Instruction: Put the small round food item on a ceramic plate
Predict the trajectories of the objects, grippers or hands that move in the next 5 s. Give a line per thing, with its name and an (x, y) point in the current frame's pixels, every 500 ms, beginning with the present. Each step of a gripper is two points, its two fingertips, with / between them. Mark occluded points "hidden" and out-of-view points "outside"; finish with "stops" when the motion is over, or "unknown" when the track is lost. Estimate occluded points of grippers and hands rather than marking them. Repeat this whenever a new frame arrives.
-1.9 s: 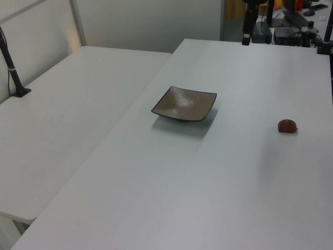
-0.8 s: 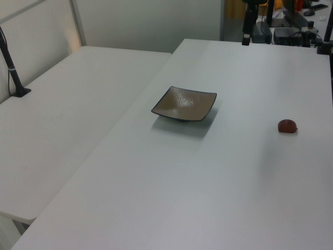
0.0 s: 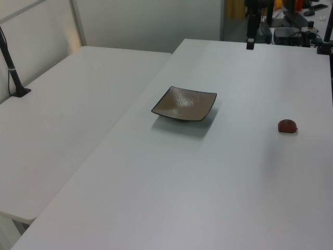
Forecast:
small round reddish-brown food item: (287, 126) (287, 126) (287, 126) (287, 126) (287, 126) (287, 126) (287, 126) (287, 126) (287, 126) (287, 126) (282, 115)
gripper: (254, 43)/(252, 52) (266, 49)/(264, 59) (281, 66)/(281, 77) (296, 84)/(299, 97) (306, 100)/(310, 115) (303, 115)/(306, 130) (293, 116)/(296, 130) (287, 120)/(291, 132) (288, 125)/(291, 133) (289, 127)/(290, 131) (286, 120)/(287, 123)

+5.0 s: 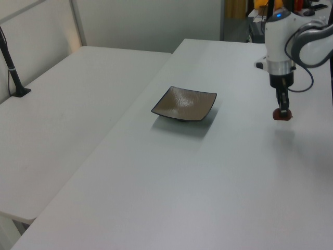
small round reddish-brown food item: (282, 114) (269, 82) (254, 60) (232, 58) (206, 70) (191, 88) (186, 102) (182, 107) stops
gripper: (285, 117)/(285, 120) (270, 84)/(271, 87) (256, 56)/(256, 59) (237, 60)/(236, 62) (206, 70)/(205, 73) (190, 92)/(188, 94) (186, 107)/(185, 109) (182, 109)/(180, 113) (185, 105)/(178, 115) (183, 90)/(175, 101) (215, 47)/(208, 57)

